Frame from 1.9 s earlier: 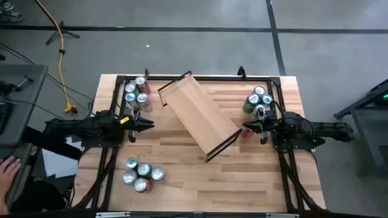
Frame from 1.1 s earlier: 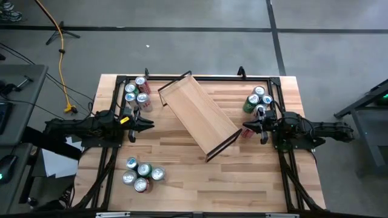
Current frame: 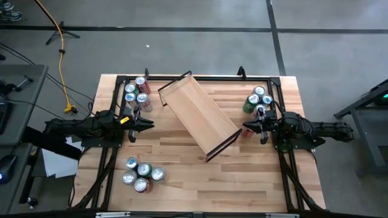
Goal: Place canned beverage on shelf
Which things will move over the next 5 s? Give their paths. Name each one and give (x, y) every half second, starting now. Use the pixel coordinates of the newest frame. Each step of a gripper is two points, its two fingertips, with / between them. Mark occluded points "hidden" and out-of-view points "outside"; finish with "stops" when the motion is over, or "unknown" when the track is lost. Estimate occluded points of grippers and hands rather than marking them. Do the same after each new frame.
robot's left gripper: (154, 124)/(154, 124) (154, 124)/(154, 124) (154, 124)/(154, 124) (154, 124)/(154, 124) (149, 114)/(149, 114) (146, 91)/(146, 92) (136, 78)/(145, 81) (122, 90)/(132, 93) (125, 93)/(135, 93) stops

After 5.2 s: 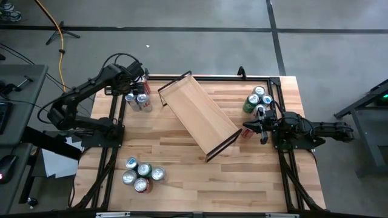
light blue and silver can: (133, 102) (133, 102) (133, 102) (133, 102) (130, 101) (133, 80) (169, 75) (169, 80) (174, 87) (174, 90) (173, 91)
robot's left gripper: (122, 94)/(132, 93) (124, 102)/(134, 101) (126, 99)/(136, 97) (128, 99)/(133, 98) (123, 98)/(129, 97) (120, 77)/(125, 76) (159, 69)/(163, 70) (163, 70)/(166, 75) (173, 80)/(175, 85) stops

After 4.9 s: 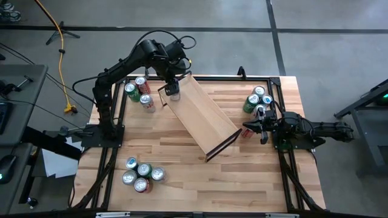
robot's left gripper: (174, 81)/(176, 88) (176, 72)/(179, 79) (171, 72)/(178, 77) (166, 73)/(175, 76) (166, 74)/(174, 75) (166, 80)/(175, 82) (168, 82)/(176, 83) (169, 83)/(177, 85) (170, 83)/(175, 86) (168, 81)/(171, 85) (170, 79)/(171, 83)

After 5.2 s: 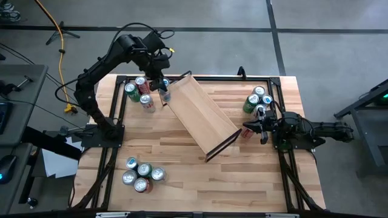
robot's left gripper: (164, 81)/(165, 85) (166, 78)/(167, 82) (167, 78)/(167, 83) (167, 78)/(168, 83) (167, 77)/(168, 84) (167, 67)/(169, 76) (177, 67)/(178, 76) (169, 75)/(170, 85) (165, 77)/(166, 87) stops
robot's right gripper: (243, 124)/(243, 124) (243, 124)/(243, 124) (243, 124)/(243, 124) (243, 124)/(243, 124) (243, 124)/(243, 124) (243, 124)/(243, 124) (243, 124)/(243, 124) (243, 122)/(243, 122) (267, 89)/(267, 89) (263, 71)/(263, 71) (259, 84)/(266, 82)

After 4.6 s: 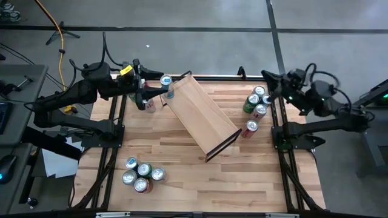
dark blue can: (263, 104) (263, 104) (263, 104) (263, 104) (263, 104) (264, 105) (266, 103) (263, 92) (230, 90) (210, 109) (209, 112)
robot's left gripper: (164, 74)/(166, 85) (164, 75)/(166, 86) (165, 76)/(166, 87) (165, 76)/(166, 87) (165, 77)/(166, 87) (165, 77)/(166, 88) (162, 77)/(164, 87) (163, 77)/(164, 87) (163, 75)/(165, 86) (166, 77)/(167, 87) (194, 107)/(195, 116)
robot's right gripper: (260, 72)/(260, 72) (262, 90)/(271, 88) (266, 98)/(278, 97) (263, 99)/(274, 96) (261, 101)/(272, 98) (262, 101)/(271, 98) (267, 103)/(275, 100) (267, 84)/(275, 83) (234, 86)/(240, 81) (215, 110)/(219, 103) (216, 110)/(219, 102)

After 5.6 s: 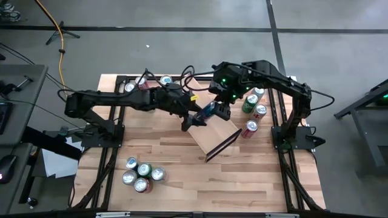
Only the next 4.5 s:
dark blue can: (207, 112) (207, 111) (195, 102) (196, 100) (194, 103) (192, 110) (192, 109) (194, 101) (195, 94) (192, 85)
robot's left gripper: (205, 113)/(205, 122) (201, 114)/(202, 117) (191, 105)/(192, 107) (193, 98)/(194, 100) (198, 111)/(197, 114) (196, 113)/(194, 116) (196, 112)/(193, 116) (194, 103)/(189, 108) (179, 83)/(177, 90) (160, 78)/(160, 87)
robot's right gripper: (212, 112)/(214, 103) (211, 112)/(213, 102) (223, 103)/(228, 91) (207, 98)/(209, 91) (200, 107)/(197, 97) (193, 113)/(186, 103) (192, 112)/(187, 105) (207, 103)/(203, 96) (203, 101)/(202, 94) (187, 83)/(189, 75)

